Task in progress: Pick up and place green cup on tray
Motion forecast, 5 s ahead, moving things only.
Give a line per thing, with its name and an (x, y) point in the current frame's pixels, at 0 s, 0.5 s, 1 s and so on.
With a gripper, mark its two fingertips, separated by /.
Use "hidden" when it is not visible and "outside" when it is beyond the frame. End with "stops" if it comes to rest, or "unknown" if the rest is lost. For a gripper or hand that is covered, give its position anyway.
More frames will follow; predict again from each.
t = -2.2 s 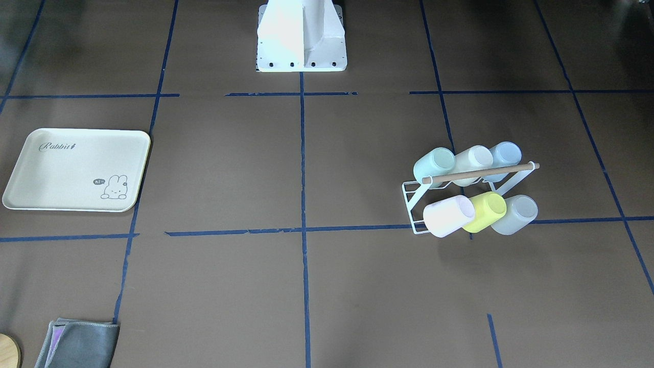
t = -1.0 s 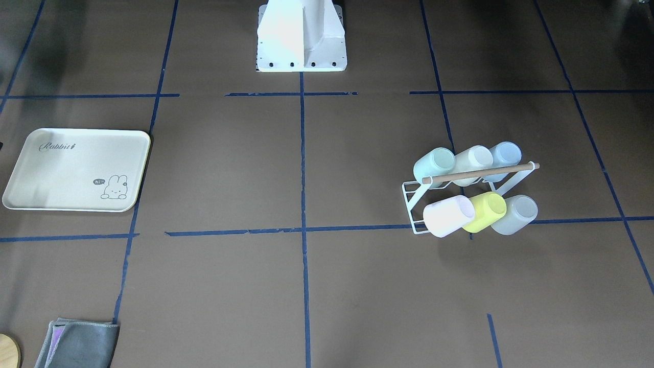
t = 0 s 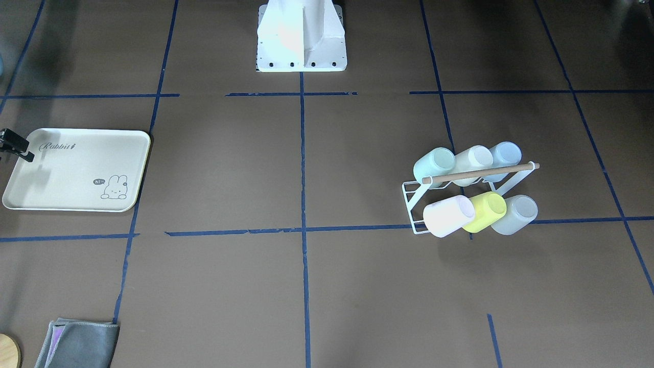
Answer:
white rabbit tray: (78, 170) (80, 168) (82, 167) (96, 167) (151, 174) (207, 180) (250, 181) (275, 175) (300, 168) stops
robot's right gripper: (33, 160)/(2, 163) (37, 163)/(11, 166) (28, 166)/(26, 166) (32, 165)/(31, 166) (56, 174)/(55, 174) (138, 182)/(136, 182) (220, 175)/(218, 175) (242, 166)/(240, 166) (244, 164)/(243, 164) (245, 163)/(243, 163) (239, 168)/(218, 172)

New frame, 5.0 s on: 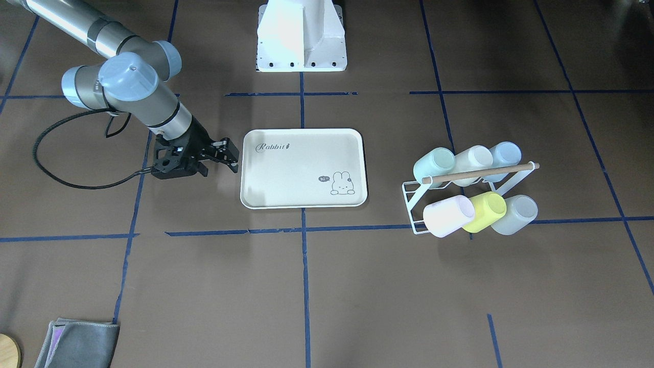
robot's left gripper: outside outside outside outside outside outside outside/(632, 146) (611, 176)/(562, 147) (538, 167)/(508, 138) (482, 153)/(483, 130) (454, 149)/(478, 129)
robot's right gripper: (239, 168)/(217, 172) (184, 169)/(145, 175) (66, 161)/(16, 171) outside outside outside outside stops

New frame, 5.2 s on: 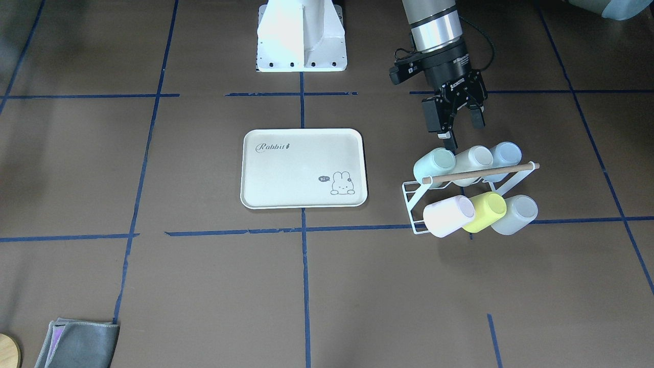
mint green cup: (433, 166) (433, 166) (433, 166) (434, 166) (435, 166) (436, 167) (436, 167) (438, 165) (444, 158) (454, 146) (452, 129)
robot's left gripper: (452, 149)/(478, 129) (442, 152)/(471, 133) (434, 158)/(460, 139) (432, 165)/(457, 146) (430, 174)/(454, 155) (426, 184)/(450, 165) (425, 187)/(448, 169) (429, 186)/(446, 173) (429, 180)/(446, 168) (438, 169)/(455, 157) (444, 148)/(462, 138)

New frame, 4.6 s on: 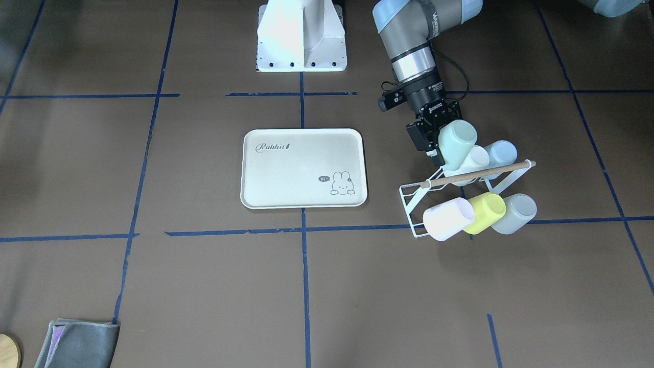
mint green cup: (456, 144) (451, 126) (438, 115) (408, 121) (377, 126) (350, 138) (329, 149) (310, 160) (311, 166) (312, 170) (312, 174)
robot's left gripper: (441, 166)/(458, 154) (444, 144)/(460, 135) (431, 131)/(430, 123) (411, 124)/(394, 117) (387, 138)/(363, 130) (359, 154)/(335, 142) (331, 163)/(308, 149) (316, 176)/(293, 164) (319, 182)/(294, 170) (322, 182)/(296, 169) (324, 183)/(297, 169)

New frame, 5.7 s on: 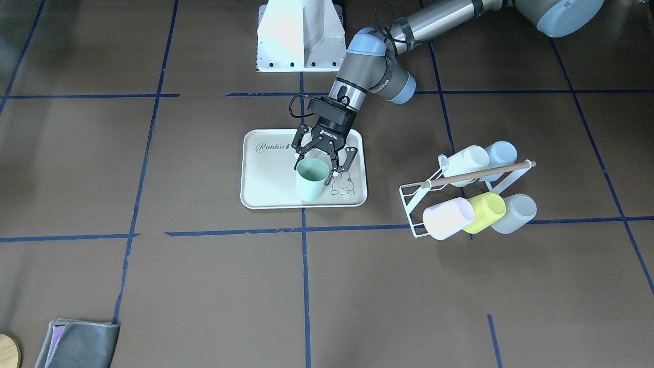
mint green cup: (312, 179) (311, 167) (312, 162) stops
robot's left gripper: (325, 183)/(297, 170) (320, 179)/(293, 165) (321, 178)/(292, 162) (317, 167)/(288, 147) (328, 164)/(300, 143) (355, 168)/(328, 146) (416, 164)/(391, 143) (510, 179)/(475, 155) (650, 185)/(598, 162) outside outside

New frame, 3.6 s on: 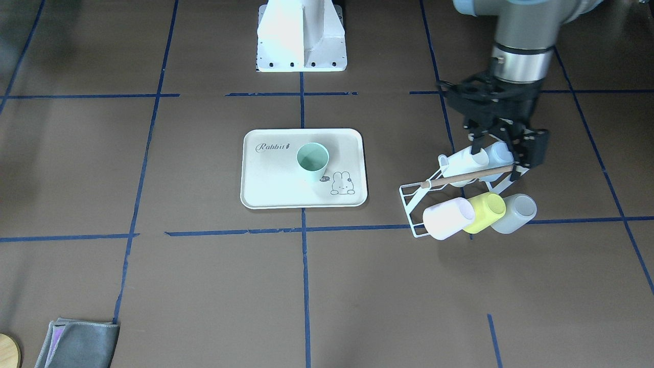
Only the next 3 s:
robot's left gripper: (540, 183)/(501, 158) outside/(625, 160) outside outside stops

